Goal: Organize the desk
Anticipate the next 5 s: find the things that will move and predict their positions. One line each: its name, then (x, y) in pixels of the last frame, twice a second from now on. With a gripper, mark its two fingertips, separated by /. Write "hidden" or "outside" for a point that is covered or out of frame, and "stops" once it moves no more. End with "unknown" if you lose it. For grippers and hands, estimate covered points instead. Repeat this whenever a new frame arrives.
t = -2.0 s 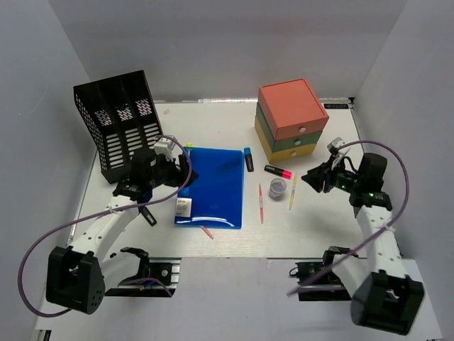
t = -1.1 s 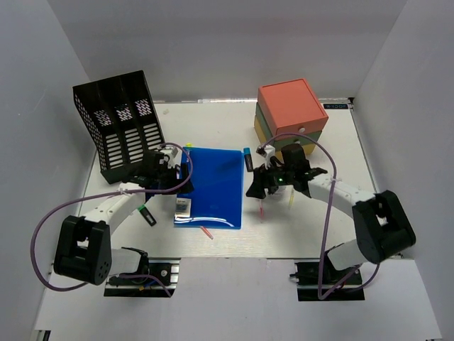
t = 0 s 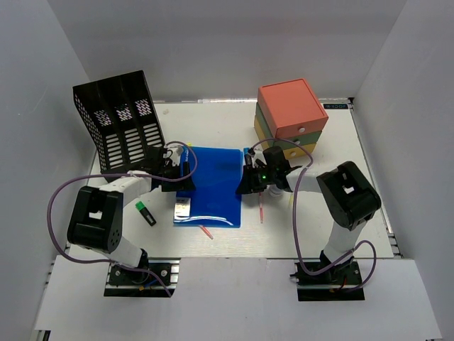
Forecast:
blue plastic folder: (209, 187) (210, 182) (212, 175) (204, 161) (192, 142) (180, 124) (163, 111) (144, 100) (134, 94) (138, 97) (137, 104)
robot's left gripper: (181, 189)/(195, 188) (183, 179)/(192, 179) (197, 170)/(205, 172) (200, 172)/(203, 173) (194, 162)/(197, 163) (178, 136)/(181, 137) (143, 117)/(148, 117) (129, 116)/(134, 116) (135, 116)/(140, 115) (139, 118)/(144, 117) (140, 124)/(145, 123)
robot's right gripper: (236, 192)/(241, 191) (235, 192)/(240, 191) (234, 191)/(239, 190) (234, 191)/(239, 190) (237, 183)/(249, 178) (244, 172)/(255, 162) (252, 165)/(252, 165) (252, 165)/(252, 165) (253, 163)/(253, 163) stops

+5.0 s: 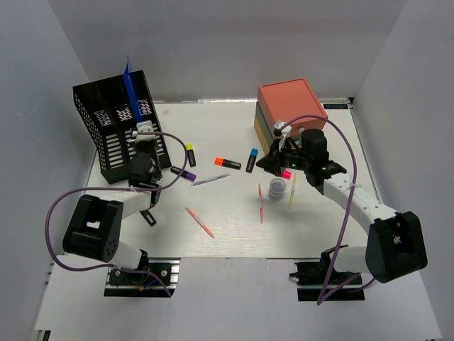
robot's left gripper: (140, 125)/(145, 124) (135, 131)/(152, 128) (134, 119)/(154, 115) (139, 110)/(142, 110) (140, 113)/(142, 112) (137, 109)/(140, 108) (133, 108)/(135, 107) (135, 109)/(137, 108) (133, 111)/(135, 110) (132, 113)/(150, 106) (127, 110)/(146, 103)
robot's right gripper: (256, 163)/(256, 163) (258, 162)/(258, 162) (260, 161)/(260, 161) (264, 158)/(264, 158) (266, 157)/(266, 157) (266, 158)/(266, 158) (267, 158)/(267, 158) (268, 157)/(268, 157) (268, 157)/(268, 157) (267, 160)/(268, 158) (267, 162)/(276, 151)

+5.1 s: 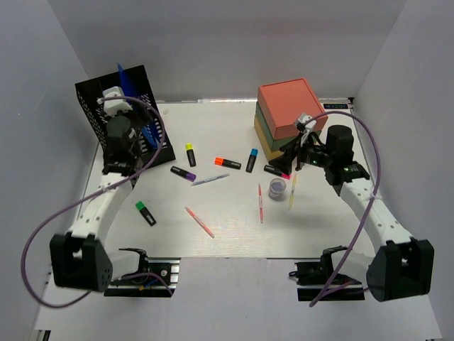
red drawer: (295, 120) (295, 120) (295, 120) (295, 120) (294, 118) (295, 122) (298, 128) (301, 134) stops
robot's left gripper: (125, 108)/(141, 102) (160, 134)/(171, 133) (181, 147)/(191, 149) (179, 153)/(190, 155) (176, 153)/(188, 155) stops
robot's right gripper: (269, 161)/(279, 149) (293, 143)/(298, 141) (294, 134)/(307, 134) (298, 133)/(308, 133) (297, 129)/(303, 130) (299, 131)/(302, 131) (301, 140)/(305, 140) (302, 148)/(309, 148) (299, 151)/(314, 150) (290, 173)/(303, 162) (278, 195)/(289, 179)

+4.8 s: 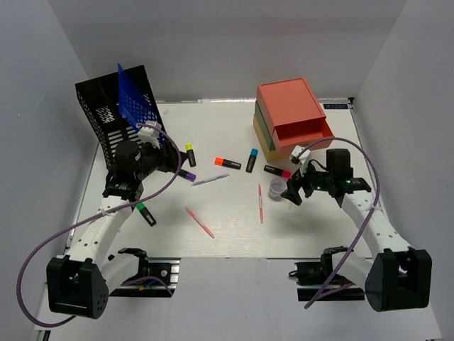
small clear round jar: (277, 188) (277, 188) (277, 188) (277, 188) (271, 175) (276, 157) (291, 134) (300, 128) (301, 129) (302, 133) (303, 135)
robot's right gripper: (281, 194)/(291, 177) (275, 191)/(288, 176) (271, 193)/(284, 179) (272, 193)/(281, 182) (272, 185)/(279, 172) (271, 140)/(283, 128) (289, 124)/(305, 117) (295, 125)/(311, 119) (296, 128)/(311, 121) (293, 130)/(311, 123) (301, 131)/(301, 131)

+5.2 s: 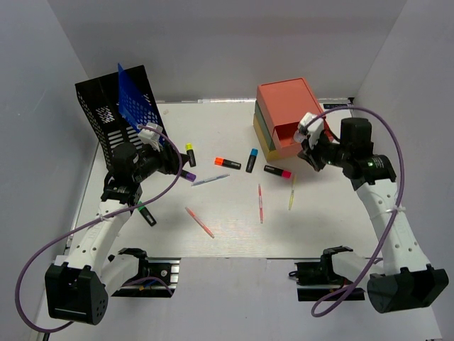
red drawer: (301, 134) (301, 134) (298, 129) (295, 121) stops
green drawer: (290, 131) (290, 131) (290, 131) (290, 131) (290, 131) (290, 131) (290, 131) (290, 131) (290, 131) (292, 135) (297, 143)
robot's right gripper: (298, 154)/(298, 154) (306, 157)/(306, 157) (304, 146)/(304, 146) (300, 134)/(300, 134) (297, 133)/(297, 133) (293, 148)/(302, 142) (294, 150)/(304, 149) (292, 146)/(300, 149) (293, 139)/(297, 141) (295, 141)/(297, 142) (302, 153)/(304, 154)

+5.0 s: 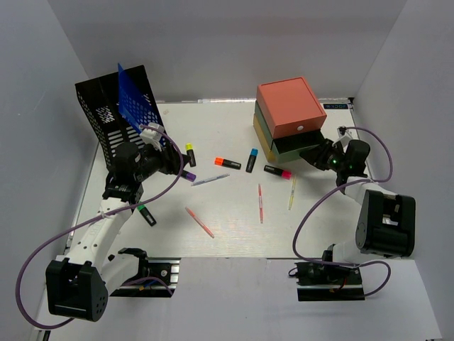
green-capped black highlighter: (146, 214) (146, 214) (146, 214) (146, 214) (146, 214) (146, 214) (146, 214) (146, 214) (152, 213) (176, 193) (211, 156)
robot's left gripper: (178, 152)/(190, 157) (178, 152)/(190, 157) (177, 152)/(190, 156) (177, 153)/(192, 158) (172, 177)/(186, 175) (156, 195)/(163, 190) (140, 211)/(152, 204) (142, 219)/(153, 213) (149, 216)/(155, 213) (170, 201)/(175, 198) (198, 160)/(201, 161)
robot's right gripper: (302, 153)/(304, 154) (300, 157)/(310, 161) (301, 164)/(310, 162) (286, 183)/(292, 175) (278, 192)/(286, 180) (282, 192)/(290, 181) (282, 190)/(292, 178) (284, 189)/(294, 177) (286, 188)/(297, 176) (291, 185)/(292, 183) (295, 171)/(295, 171)

